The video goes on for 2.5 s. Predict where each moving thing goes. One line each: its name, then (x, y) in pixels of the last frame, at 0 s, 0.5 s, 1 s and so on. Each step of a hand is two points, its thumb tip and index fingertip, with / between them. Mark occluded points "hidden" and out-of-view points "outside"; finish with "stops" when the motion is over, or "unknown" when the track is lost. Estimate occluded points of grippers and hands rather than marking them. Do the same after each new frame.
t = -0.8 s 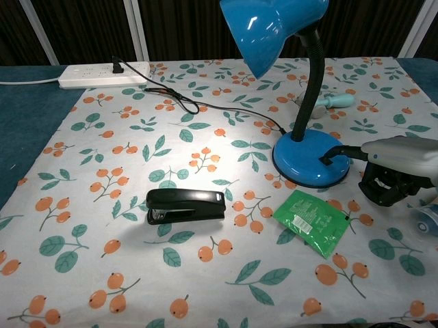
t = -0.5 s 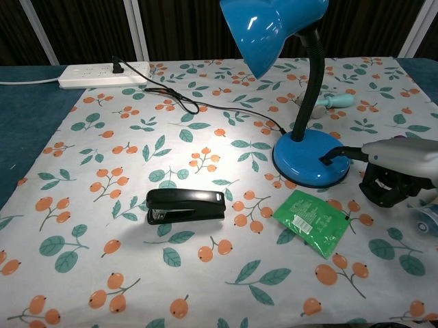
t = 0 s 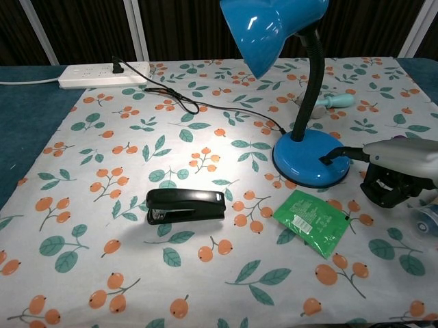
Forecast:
five-fingered robot hand: (363, 187)/(322, 159) (360, 188)/(322, 159) (358, 188)/(322, 159) (358, 188)/(322, 159) (358, 185)/(322, 158) (379, 151)/(344, 108)

